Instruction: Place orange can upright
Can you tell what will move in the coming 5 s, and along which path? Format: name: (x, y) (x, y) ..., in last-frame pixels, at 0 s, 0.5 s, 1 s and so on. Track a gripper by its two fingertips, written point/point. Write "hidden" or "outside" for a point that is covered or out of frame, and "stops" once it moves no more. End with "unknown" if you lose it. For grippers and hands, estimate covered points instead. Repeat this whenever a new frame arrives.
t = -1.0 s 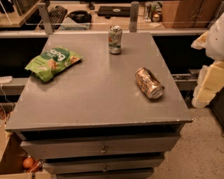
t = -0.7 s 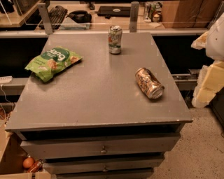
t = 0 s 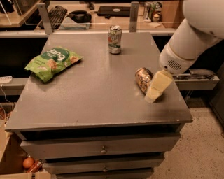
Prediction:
orange can: (149, 83) (149, 83) (149, 83) (151, 83) (154, 82) (152, 80) (150, 77) (146, 75) (141, 71) (136, 70) (133, 70)
robot gripper: (148, 100)/(166, 65) (133, 94)/(159, 66) (129, 89)/(159, 67) (131, 86)/(160, 69) (135, 83)/(157, 71) (134, 79)/(155, 68) (133, 75)/(153, 65) (130, 70)/(148, 61) (125, 65)/(138, 55) (122, 65)/(133, 54) (119, 66)/(128, 53)

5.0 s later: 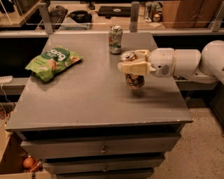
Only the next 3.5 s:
orange can: (133, 70) (133, 73) (134, 76) (135, 79) stops
robot gripper: (119, 66)/(128, 53) (122, 71)/(126, 56) (125, 74)/(127, 59) (127, 80)/(129, 62) (130, 90)/(130, 64) (138, 95)/(138, 62) (149, 91)/(149, 54) (161, 82)/(162, 44)

